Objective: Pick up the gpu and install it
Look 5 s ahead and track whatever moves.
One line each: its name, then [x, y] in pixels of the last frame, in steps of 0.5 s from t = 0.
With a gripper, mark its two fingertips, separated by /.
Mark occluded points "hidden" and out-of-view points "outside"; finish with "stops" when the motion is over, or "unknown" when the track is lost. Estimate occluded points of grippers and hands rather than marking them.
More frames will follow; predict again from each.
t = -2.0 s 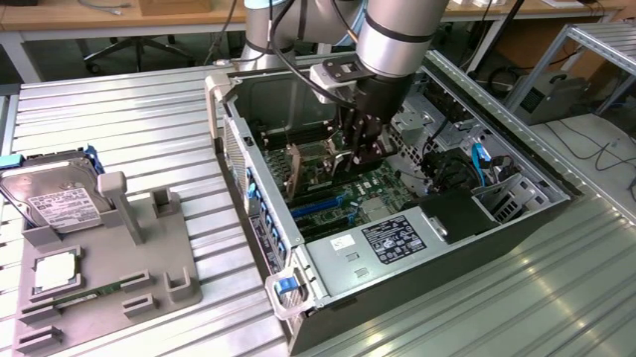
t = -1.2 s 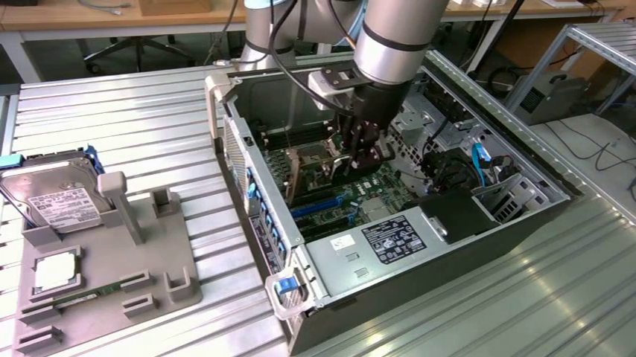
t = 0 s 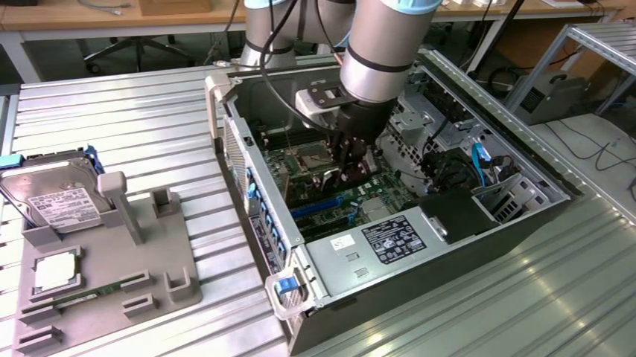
gripper: [336, 175]/[341, 183] [334, 179]/[338, 187] [333, 179]/[338, 188] [332, 179]/[337, 188] [331, 180]/[336, 188] [330, 181]/[335, 189] [330, 181]/[334, 190] [328, 181]/[333, 190] stops

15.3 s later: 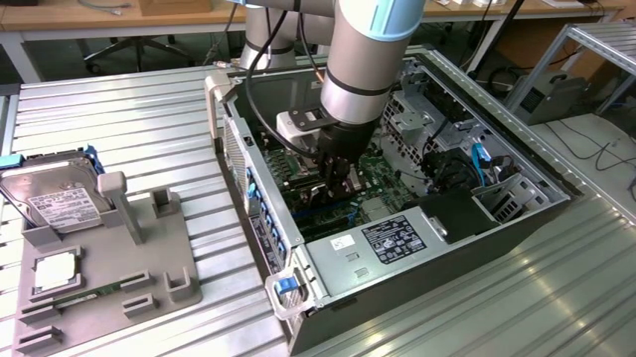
gripper: [322, 191]/[327, 200] [322, 191]/[327, 200] [322, 191]/[327, 200] [322, 191]/[327, 200] [322, 191]/[327, 200] [321, 189]/[328, 201] [319, 184]/[331, 205] [319, 184]/[331, 205] [320, 182]/[332, 203] stops

